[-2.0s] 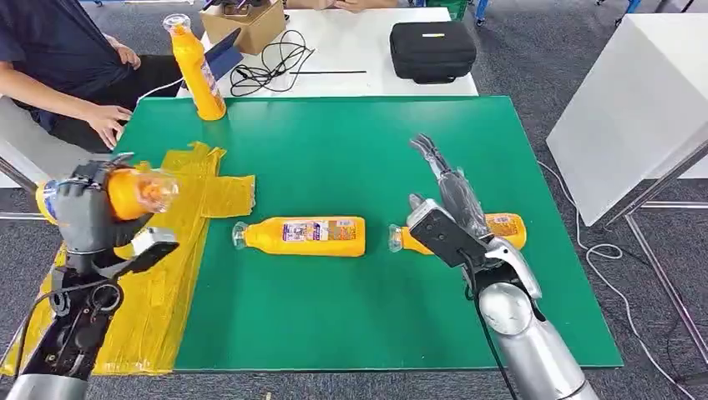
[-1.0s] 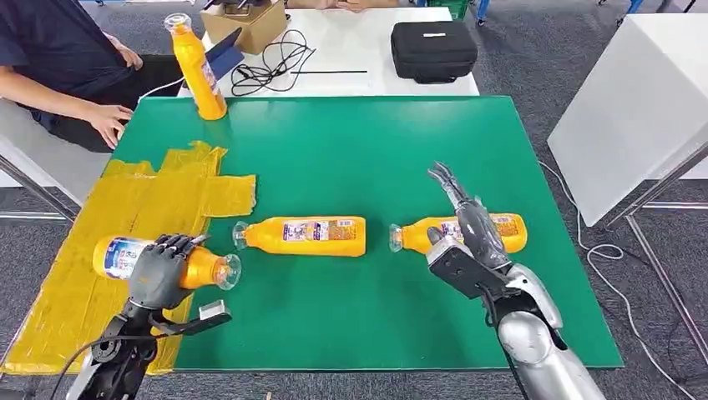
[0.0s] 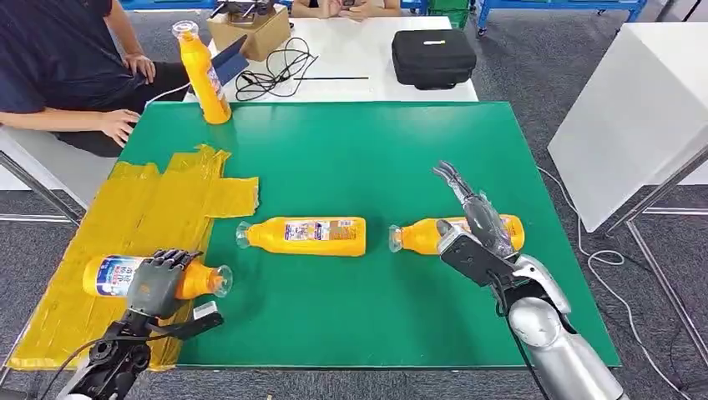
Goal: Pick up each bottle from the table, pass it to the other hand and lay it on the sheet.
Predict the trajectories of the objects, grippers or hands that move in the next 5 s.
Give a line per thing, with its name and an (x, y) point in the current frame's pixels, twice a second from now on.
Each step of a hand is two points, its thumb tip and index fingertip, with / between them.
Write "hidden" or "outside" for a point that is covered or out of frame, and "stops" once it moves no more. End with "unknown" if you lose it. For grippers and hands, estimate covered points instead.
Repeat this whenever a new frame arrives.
orange detergent bottle: (154, 277) (173, 260) (168, 266) (166, 267) (150, 253) (117, 156) (164, 101) (176, 95) stops
left robot hand: (186, 296)/(201, 253) (194, 278)/(207, 240) (190, 277)/(189, 213) (74, 237)/(105, 169) (14, 232)/(54, 160) (4, 221)/(48, 154) (2, 215)/(47, 150) (4, 215)/(49, 152) (11, 231)/(55, 167) (18, 248)/(61, 181) (18, 254)/(61, 188)
right robot hand: (440, 223)/(435, 169) (439, 217)/(434, 165) (435, 207)/(431, 158) (451, 235)/(454, 185) (470, 260)/(475, 208) (452, 239)/(450, 187) (439, 239)/(437, 189) (459, 248)/(466, 203) (459, 253)/(465, 210) (459, 257)/(464, 218) (462, 255)/(468, 215)
human hand on the left: (139, 116)/(133, 133) (142, 115)/(135, 133) (133, 112)/(132, 129) (124, 167)/(116, 183) (137, 234)/(120, 259) (97, 164)/(94, 185) (156, 115)/(165, 142) (146, 91)/(138, 108) (142, 99)/(134, 115) (137, 107)/(129, 123) (138, 108)/(130, 123)
human hand on the right: (134, 73)/(149, 81) (137, 72)/(153, 80) (133, 69)/(148, 76) (134, 68)/(150, 77) (134, 71)/(150, 79) (131, 67)/(147, 74) (131, 63)/(146, 72) (130, 61)/(143, 70) (126, 59)/(140, 67) stops

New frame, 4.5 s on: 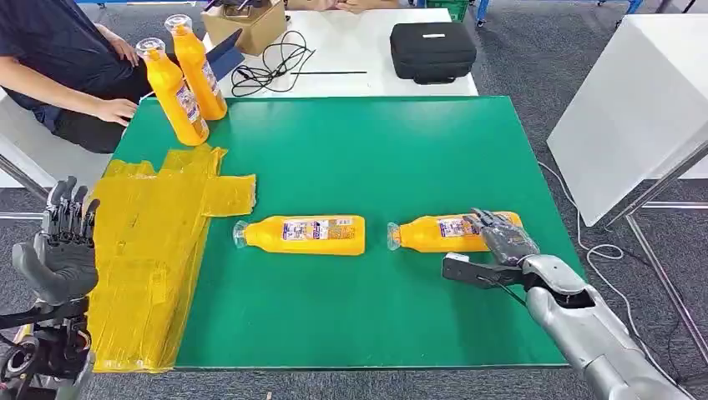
orange detergent bottle: (459, 233) (465, 232) (470, 231) (474, 232) (475, 232) (473, 235) (473, 239) (478, 243) stops
left robot hand: (18, 248)/(61, 181) (18, 254)/(61, 188) (18, 260)/(61, 194) (26, 252)/(71, 188) (9, 257)/(53, 192) (0, 282)/(13, 208) (0, 245)/(29, 167) (12, 215)/(52, 152) (11, 219)/(52, 158) (2, 245)/(37, 178) (0, 242)/(39, 172)
right robot hand: (459, 257)/(464, 218) (462, 255)/(468, 215) (464, 253)/(473, 213) (466, 253)/(476, 213) (467, 252)/(477, 211) (459, 250)/(469, 210) (478, 251)/(487, 210) (500, 258)/(513, 219) (492, 260)/(503, 221) (465, 259)/(470, 220) (470, 257)/(478, 218)
human hand on the left: (137, 107)/(129, 123) (138, 108)/(130, 123) (138, 108)/(130, 124) (139, 109)/(131, 126) (139, 109)/(132, 126) (142, 0)/(157, 1) (155, 77)/(158, 91) (151, 96)/(156, 106) (149, 103)/(155, 112) (148, 104)/(155, 112) (152, 96)/(157, 106)
human hand on the right: (122, 57)/(136, 63) (122, 57)/(137, 62) (123, 57)/(137, 62) (124, 58)/(138, 63) (122, 55)/(136, 59) (122, 52)/(135, 55) (122, 44)/(135, 48) (135, 46)/(148, 50) (146, 43)/(161, 46) (156, 39)/(173, 38) (151, 56)/(165, 61)

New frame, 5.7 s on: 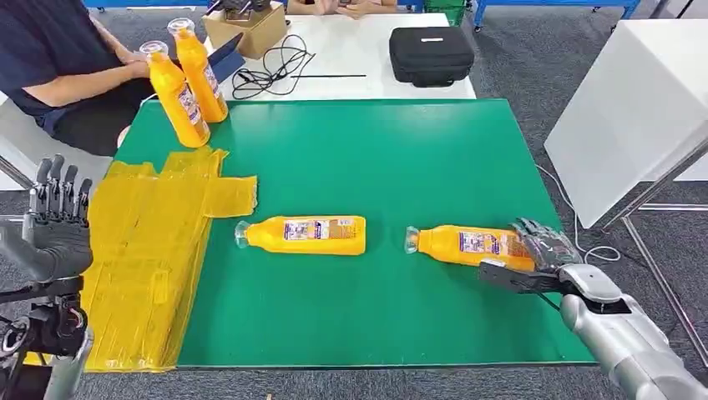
orange detergent bottle: (477, 246) (472, 246) (466, 244) (462, 242) (445, 211) (343, 162) (211, 149) (168, 166) (168, 173) (166, 179) (150, 190)
left robot hand: (0, 224)/(45, 160) (5, 242)/(38, 176) (0, 276)/(16, 199) (11, 279)/(52, 206) (56, 259)/(70, 188) (129, 229)/(105, 164) (169, 182)/(138, 129) (187, 165)/(158, 115) (187, 168)/(160, 120) (184, 170)/(163, 132) (163, 178)/(142, 141)
right robot hand: (497, 265)/(511, 224) (489, 266)/(502, 226) (482, 264)/(491, 229) (484, 269)/(491, 233) (468, 261)/(479, 207) (371, 220)/(387, 163) (257, 202)/(271, 150) (219, 216)/(232, 166) (216, 223)/(229, 170) (215, 228)/(229, 175) (232, 221)/(243, 172)
human hand on the left: (153, 63)/(160, 72) (147, 81)/(154, 92) (133, 57)/(145, 72) (142, 74)/(150, 85) (124, 49)/(137, 56) (143, 69)/(152, 80) (127, 49)/(140, 60) (122, 48)/(136, 49) (115, 44)/(132, 35) (140, 75)/(149, 80) (129, 39)/(143, 46)
human hand on the right: (142, 61)/(155, 70) (122, 44)/(144, 49) (115, 57)/(135, 66) outside (102, 43)/(128, 52) outside (108, 52)/(132, 62) (106, 49)/(129, 59) (99, 29)/(124, 39) (111, 18)/(136, 30) (115, 40)/(140, 41)

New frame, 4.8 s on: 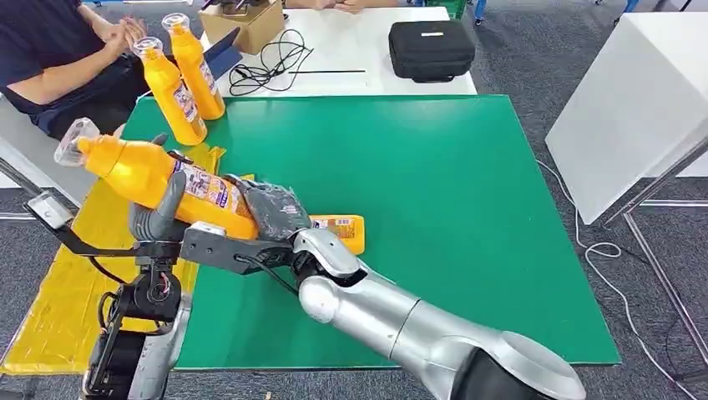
orange detergent bottle: (164, 183) (131, 199) (88, 205) (80, 234) (124, 261) (144, 279) (155, 290) (175, 249) (196, 261) (175, 276) (134, 233)
left robot hand: (179, 173)/(160, 136) (139, 185)/(115, 150) (117, 192)/(74, 159) (113, 253)/(104, 192) (154, 284)/(165, 227) (171, 300)/(186, 247) (183, 308)/(196, 257) (199, 295)/(186, 241) (206, 327)/(199, 271) (84, 286)/(33, 223) (40, 275)/(25, 208)
right robot hand: (216, 230)/(227, 177) (257, 208)/(267, 164) (329, 184)/(336, 141) (385, 199)/(387, 156) (413, 221)/(414, 179) (413, 229)/(413, 185) (406, 230)/(406, 186) (399, 240)/(398, 197) (391, 254)/(392, 210) (393, 262)/(395, 218) (388, 259)/(391, 214)
human hand on the left: (123, 29)/(139, 34) (138, 54)/(148, 64) (128, 37)/(140, 48) (127, 47)/(140, 55) (125, 55)/(140, 66) (122, 65)/(137, 75) (121, 71)/(135, 81) (120, 78)/(137, 94) (127, 161)/(127, 176) (160, 231)/(127, 270) (126, 202)/(110, 242)
human hand on the right: (111, 38)/(139, 36) (123, 43)/(141, 48) (113, 40)/(136, 48) (110, 42)/(132, 52) (107, 55)/(132, 66) (105, 65)/(132, 78) (106, 70)/(132, 83) (118, 80)/(145, 96) (145, 80)/(159, 87) stops

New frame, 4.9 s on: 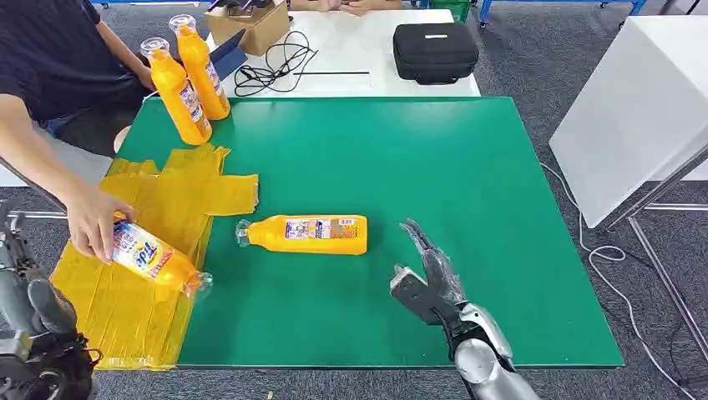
orange detergent bottle: (146, 254) (85, 149) (111, 87) (147, 72) stops
orange detergent bottle: (303, 235) (303, 235) (303, 235) (303, 234) (308, 231) (313, 232) (313, 235) (313, 235) (313, 235) (313, 236) (317, 240)
left robot hand: (40, 283)/(18, 215) (40, 243)/(53, 178) (48, 222)/(75, 158) (80, 201)/(108, 141) (116, 179)/(148, 128) (133, 168)/(165, 120) (139, 158)/(171, 111) (125, 166)/(156, 119) (118, 170)/(149, 121) (127, 154)/(164, 106) (140, 141)/(177, 97)
right robot hand: (397, 269)/(400, 224) (353, 221)/(352, 172) (321, 213)/(322, 167) (322, 236)/(330, 199) (335, 246)/(348, 213) (344, 238)/(360, 204) (335, 238)/(345, 192) (312, 239)/(313, 187) (291, 244)/(298, 192) (310, 253)/(328, 212) (327, 258)/(348, 222)
human hand on the left: (134, 215)/(111, 259) (95, 147)/(109, 174) (121, 109)/(138, 128) (147, 95)/(150, 116) (134, 106)/(127, 126) stops
human hand on the right: (144, 82)/(157, 90) (143, 79)/(156, 87) outside outside outside (160, 8)/(184, 6) (124, 28)/(141, 28) (114, 42)/(127, 47) (114, 46)/(126, 53) stops

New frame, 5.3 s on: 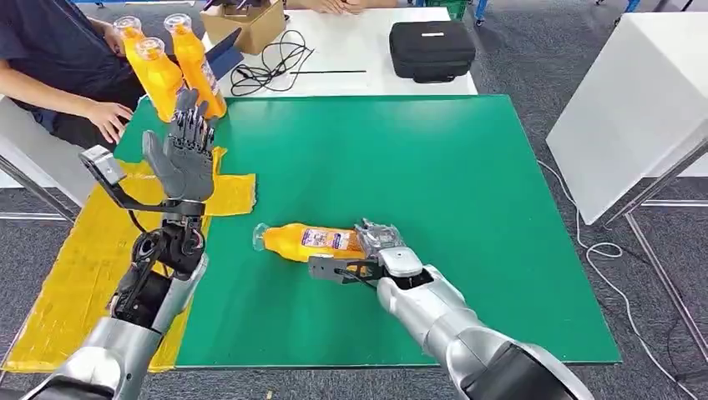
orange detergent bottle: (321, 243) (322, 243) (317, 218) (313, 175) (319, 159) (315, 145) (252, 147) (213, 192) (184, 227) (171, 242) (171, 241)
left robot hand: (148, 134)/(184, 93) (153, 131)/(189, 91) (149, 142)/(176, 103) (157, 164)/(155, 126) (189, 175)/(164, 134) (219, 175)/(191, 130) (250, 179)/(221, 141) (223, 209)/(190, 159) (200, 231)/(164, 174) (187, 240)/(152, 187) (185, 238)/(157, 197)
right robot hand: (335, 260)/(356, 225) (336, 259)/(357, 227) (338, 240)/(356, 207) (344, 208)/(358, 174) (350, 201)/(365, 163) (347, 193)/(361, 149) (295, 196)/(312, 139) (268, 232)/(277, 175) (247, 260)/(249, 201) (238, 273)/(237, 210) (238, 272)/(237, 208)

